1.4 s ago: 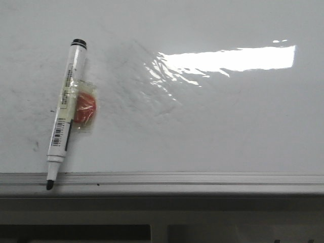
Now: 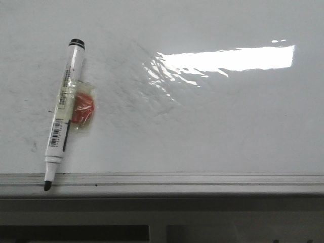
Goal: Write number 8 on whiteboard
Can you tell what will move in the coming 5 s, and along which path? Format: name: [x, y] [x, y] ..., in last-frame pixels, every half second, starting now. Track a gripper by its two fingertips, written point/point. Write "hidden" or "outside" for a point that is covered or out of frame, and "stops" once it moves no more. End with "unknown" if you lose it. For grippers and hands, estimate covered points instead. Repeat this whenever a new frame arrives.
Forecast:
white marker with taped red magnet: [66, 111] [66, 111] [66, 111] [77, 104] [95, 93] [113, 81] [115, 90] [115, 78] [124, 33] [150, 15] [169, 36]
left gripper: outside outside [70, 122]/[62, 118] [79, 123]/[69, 115] [93, 124]/[82, 109] [107, 125]/[94, 103] [110, 129]/[99, 105] [83, 94]/[72, 73] [42, 39]/[31, 20] outside outside
right gripper: outside outside outside outside outside [153, 72]/[165, 63] [113, 57]/[151, 54] [113, 47]/[144, 45] [117, 21]/[148, 21] outside [175, 10]/[196, 12]

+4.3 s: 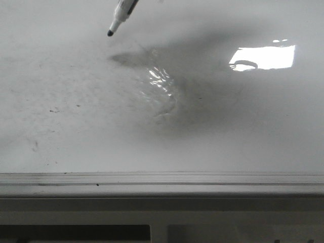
white marker with taped red magnet: [138, 0] [168, 37] [156, 14] [134, 3] [106, 26] [93, 42] [65, 68] [38, 84] [32, 83] stops
left gripper: outside outside outside outside [90, 81]/[78, 57] [93, 82]/[79, 59] [70, 97]/[58, 86] [45, 105]/[35, 104] outside outside outside
right gripper: outside [175, 10]/[196, 12] outside outside [92, 0]/[120, 3] [90, 1]/[120, 5] [79, 0]/[135, 9] [75, 0]/[147, 7] outside outside outside

